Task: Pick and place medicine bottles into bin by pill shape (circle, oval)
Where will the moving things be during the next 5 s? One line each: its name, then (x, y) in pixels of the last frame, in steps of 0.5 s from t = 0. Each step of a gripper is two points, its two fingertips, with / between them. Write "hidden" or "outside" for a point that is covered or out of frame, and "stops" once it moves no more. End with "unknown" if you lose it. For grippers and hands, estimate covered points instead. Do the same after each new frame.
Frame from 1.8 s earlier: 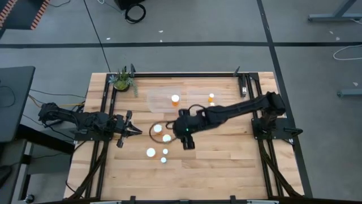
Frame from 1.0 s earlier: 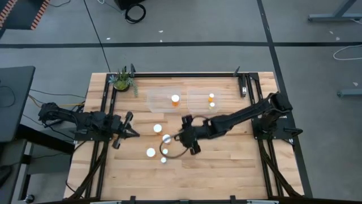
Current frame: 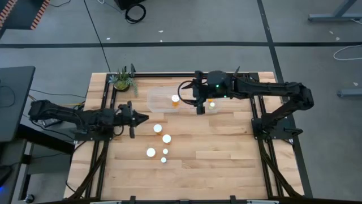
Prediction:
robot's left gripper: (149, 116)/(149, 118) (154, 118)/(155, 122) (156, 119)/(159, 126) (157, 120)/(161, 130) (157, 122)/(161, 132) (157, 123)/(160, 133) (157, 125)/(160, 132) (157, 122)/(160, 129) (164, 107)/(166, 114) (160, 97)/(163, 103) (157, 95)/(161, 101)
robot's right gripper: (182, 100)/(182, 89) (187, 87)/(187, 76) (191, 82)/(190, 71) (191, 83)/(190, 73) stops

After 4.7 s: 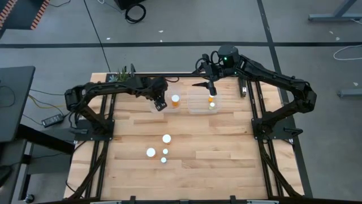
robot's left gripper: (159, 94)/(162, 100) (156, 95)/(160, 101) (154, 93)/(158, 99) (153, 92)/(158, 97) (152, 90)/(157, 97) (158, 97)/(162, 105) (163, 117)/(167, 125) (167, 123)/(172, 133) (166, 128)/(172, 138) (166, 130)/(173, 142) (164, 134)/(170, 146)

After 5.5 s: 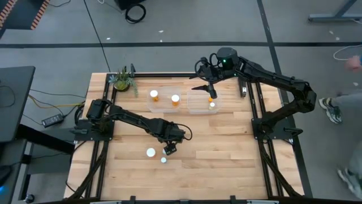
robot's left gripper: (165, 134)/(170, 146) (165, 136)/(169, 144) (165, 135)/(169, 141) (166, 122)/(169, 129) (159, 110)/(162, 117) (156, 102)/(160, 110) (156, 99)/(160, 106) (156, 98)/(159, 105) (155, 97)/(158, 104) (156, 102)/(159, 109) (154, 102)/(158, 109)

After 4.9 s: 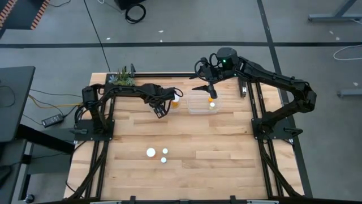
robot's left gripper: (155, 102)/(158, 108) (154, 103)/(158, 109) (153, 102)/(158, 109) (152, 101)/(157, 109) (153, 99)/(158, 107) (159, 121)/(164, 129) (153, 139)/(159, 147) (150, 147)/(156, 155) (142, 156)/(149, 163) (143, 155)/(149, 162) (146, 150)/(152, 157)

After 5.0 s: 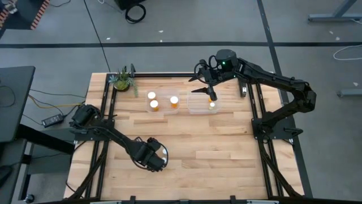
robot's left gripper: (146, 150)/(152, 157) (148, 148)/(153, 155) (151, 148)/(155, 154) (151, 146)/(155, 152) (157, 135)/(160, 142) (174, 123)/(177, 129) (186, 114)/(188, 120) (177, 116)/(179, 123) (163, 114)/(166, 120) (163, 107)/(166, 114) (163, 102)/(166, 109)
robot's right gripper: (191, 92)/(189, 82) (191, 92)/(189, 82) (191, 91)/(189, 81) (198, 86)/(197, 76) (204, 88)/(202, 78) (212, 87)/(211, 77) stops

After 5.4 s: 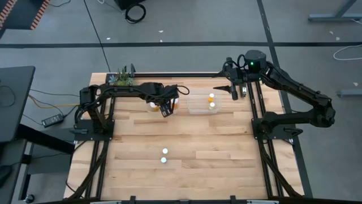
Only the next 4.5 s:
robot's left gripper: (163, 99)/(166, 105) (164, 100)/(167, 105) (164, 101)/(167, 107) (163, 100)/(166, 108) (158, 99)/(163, 107) (161, 106)/(165, 114) (162, 127)/(163, 134) (161, 131)/(162, 137) (156, 140)/(156, 146) (161, 143)/(161, 151)
robot's right gripper: (213, 88)/(211, 78) (213, 88)/(211, 78) (213, 88)/(211, 78) (213, 88)/(211, 78) (213, 88)/(211, 78) (210, 88)/(208, 77) (206, 94)/(203, 83) (198, 109)/(193, 99) (195, 115)/(191, 104) (194, 113)/(191, 102)

